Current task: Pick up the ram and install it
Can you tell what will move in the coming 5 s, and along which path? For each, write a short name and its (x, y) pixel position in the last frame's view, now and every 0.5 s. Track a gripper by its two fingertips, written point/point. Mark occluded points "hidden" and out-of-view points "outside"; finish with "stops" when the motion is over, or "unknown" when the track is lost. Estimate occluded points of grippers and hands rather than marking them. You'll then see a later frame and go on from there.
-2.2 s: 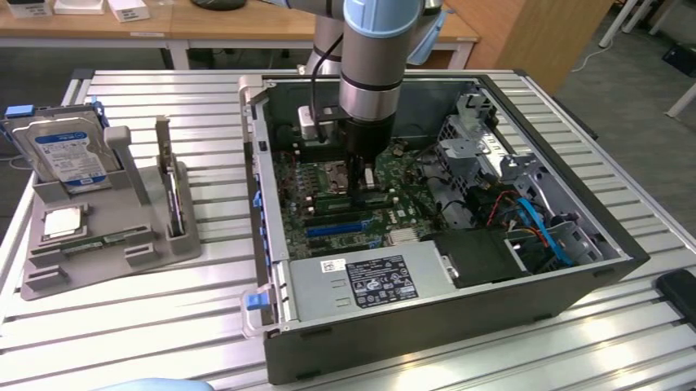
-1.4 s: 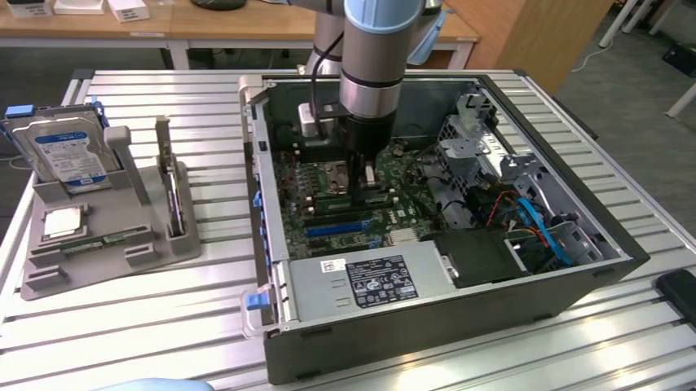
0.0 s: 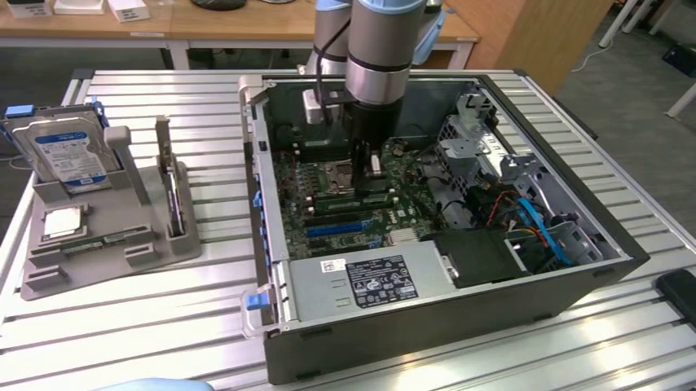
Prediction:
gripper: (355, 186)/(358, 196) (356, 180)/(359, 190) (357, 175)/(361, 185) (359, 169)/(362, 179) (360, 162)/(364, 172) (362, 156)/(365, 166) (362, 156)/(365, 166) (362, 155)/(365, 166) (362, 156)/(365, 166) stops

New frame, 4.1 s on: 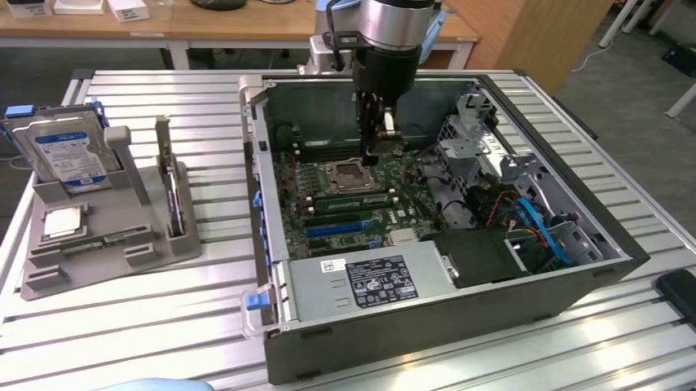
gripper: (362, 156)/(365, 165) (363, 161)/(363, 161) (366, 160)/(366, 160) (375, 160)/(375, 160) (383, 160)/(383, 160) (384, 163)/(384, 163) (385, 167)/(385, 167) (385, 171)/(385, 171) (386, 175)/(386, 175) (387, 178)/(387, 178) (388, 181)/(388, 181)

